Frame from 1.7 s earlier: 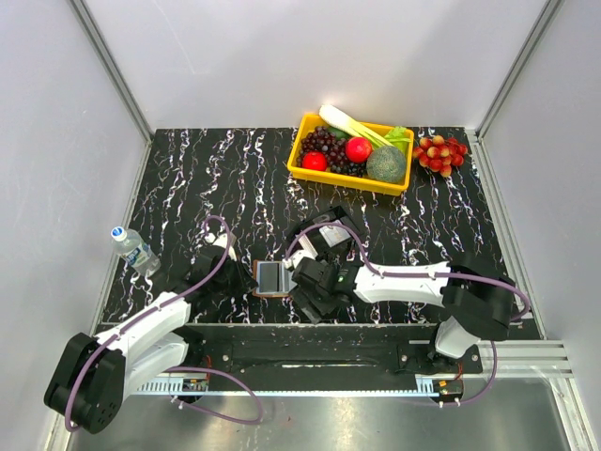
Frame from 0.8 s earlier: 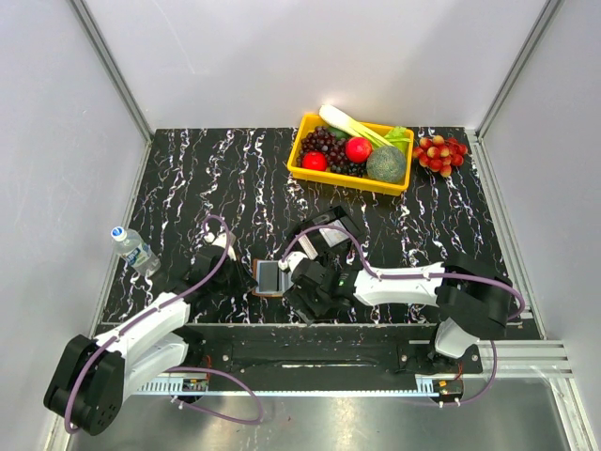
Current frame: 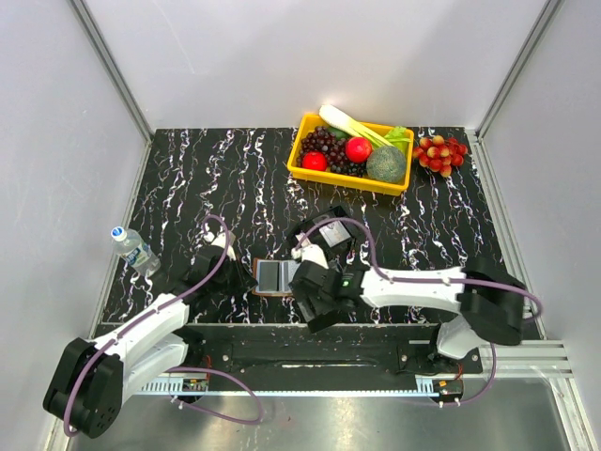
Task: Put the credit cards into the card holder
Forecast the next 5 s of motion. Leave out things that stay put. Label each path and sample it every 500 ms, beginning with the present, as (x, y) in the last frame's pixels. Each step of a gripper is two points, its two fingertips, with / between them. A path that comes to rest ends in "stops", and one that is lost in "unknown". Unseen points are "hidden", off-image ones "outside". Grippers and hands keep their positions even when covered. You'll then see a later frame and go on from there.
black credit card: (322, 320) (320, 320) (319, 319) (318, 317) (317, 317) (317, 316) (321, 316) (325, 314) (331, 308) (337, 295) (338, 288)
right gripper: (306, 318)/(322, 326) (323, 310)/(318, 327) (321, 308)/(313, 328) (317, 311)/(313, 328) (316, 315)/(314, 327) (317, 318)/(316, 327) (320, 318)/(318, 328) (323, 318)/(321, 327) (327, 312)/(327, 321) (333, 297)/(338, 302) (333, 289)/(342, 291)

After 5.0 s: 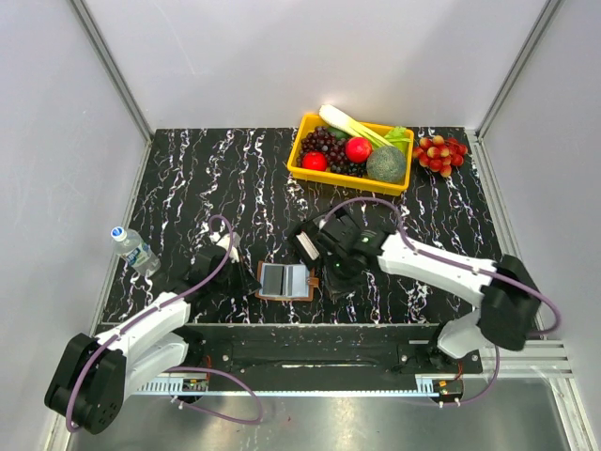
black credit card: (338, 288) (337, 290) (336, 291) (331, 287) (329, 283) (321, 281) (293, 279) (292, 275) (295, 270) (296, 270) (287, 274)
right gripper: (333, 288)/(342, 291) (333, 290)/(341, 291) (332, 291)/(340, 291) (327, 287)/(335, 288) (324, 284)/(333, 285) (319, 277)/(326, 278) (293, 272)/(299, 274) (293, 269)/(299, 270) (293, 267)/(299, 269) (293, 266)/(299, 268) (286, 268)/(291, 270)

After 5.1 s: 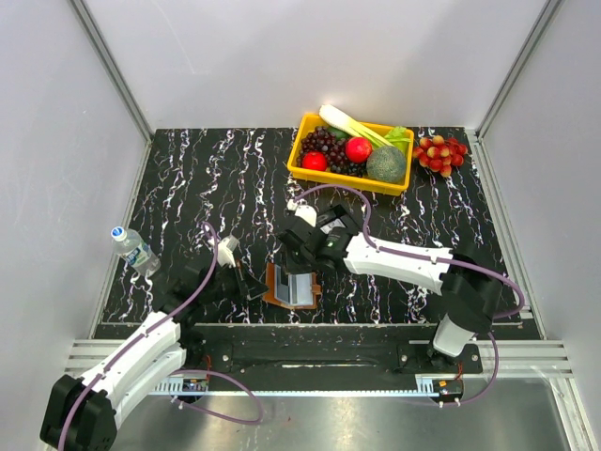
black credit card: (285, 275) (278, 277) (275, 279) (274, 280) (275, 280) (276, 280) (278, 280) (278, 280) (280, 281) (286, 279) (299, 278)
right gripper: (284, 269)/(289, 271) (277, 270)/(282, 272) (273, 275)/(279, 277) (272, 276)/(278, 278) (273, 277)/(279, 279) (274, 277)/(280, 279) (275, 278)/(281, 280) (275, 277)/(281, 279) (277, 279)/(283, 281) (283, 278)/(289, 280) (295, 276)/(301, 278)

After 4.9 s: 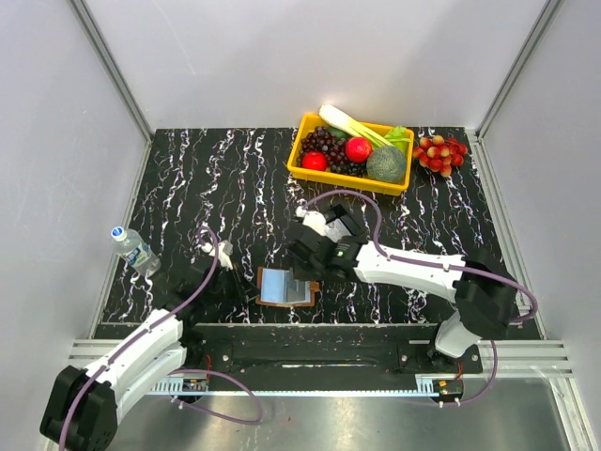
black credit card: (300, 277) (292, 281) (286, 285) (288, 288) (287, 289) (286, 288) (285, 286) (285, 286) (282, 287) (273, 287) (269, 286)
right gripper: (296, 275)/(301, 277) (291, 278)/(296, 281) (287, 280)/(292, 285) (288, 284)/(293, 288) (286, 285)/(291, 289) (284, 284)/(290, 287) (282, 282)/(288, 285) (281, 283)/(288, 285) (285, 285)/(291, 288) (278, 286)/(285, 288) (277, 285)/(284, 289)

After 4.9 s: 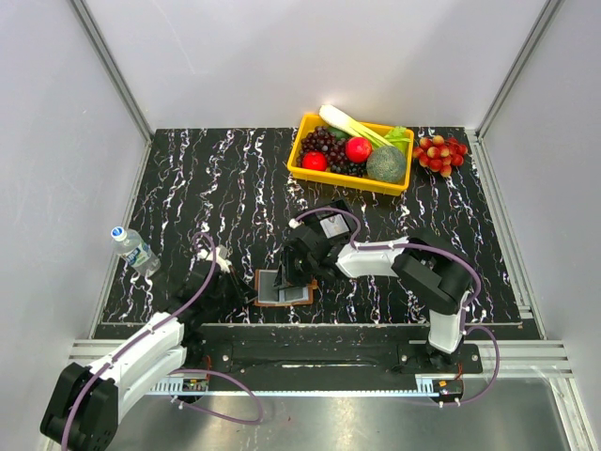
black credit card: (269, 287) (270, 282) (273, 273) (270, 276) hidden hidden hidden hidden hidden hidden hidden
left gripper: (254, 301)/(258, 295) (255, 292)/(259, 287) (257, 281)/(262, 275) (268, 283)/(277, 277) (279, 284)/(292, 278) (277, 284)/(290, 279) (270, 286)/(284, 280) (264, 288)/(279, 281) (261, 292)/(274, 283) stops
right gripper: (274, 286)/(281, 288) (300, 281)/(305, 290) (314, 282)/(318, 295) (312, 280)/(316, 294) (311, 278)/(316, 292) (318, 285)/(324, 299) (311, 290)/(319, 307) (303, 295)/(314, 314) (294, 298)/(307, 315) (296, 296)/(307, 310) (296, 296)/(305, 310)

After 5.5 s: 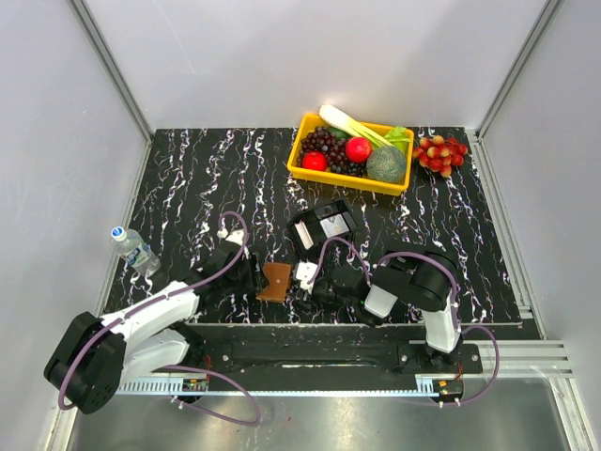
brown leather card holder: (274, 282) (276, 282) (281, 291) (282, 286) (282, 281) (288, 281) (295, 283) (304, 284) (307, 285) stops
left gripper: (257, 292)/(269, 283) (257, 291)/(271, 282) (261, 285)/(273, 276) (262, 284)/(275, 273) (264, 283)/(275, 271) (266, 287)/(278, 277) (269, 294)/(282, 288) (278, 296)/(292, 288) (284, 295)/(298, 288) (289, 293)/(303, 287) (292, 294)/(306, 287)
right gripper: (294, 297)/(302, 310) (292, 289)/(300, 298) (294, 296)/(300, 305) (292, 290)/(298, 299) (290, 286)/(295, 296) (295, 286)/(298, 296) (304, 287)/(302, 299) (316, 288)/(313, 301) (325, 285)/(323, 301) (333, 281)/(333, 300) (320, 282)/(323, 300)

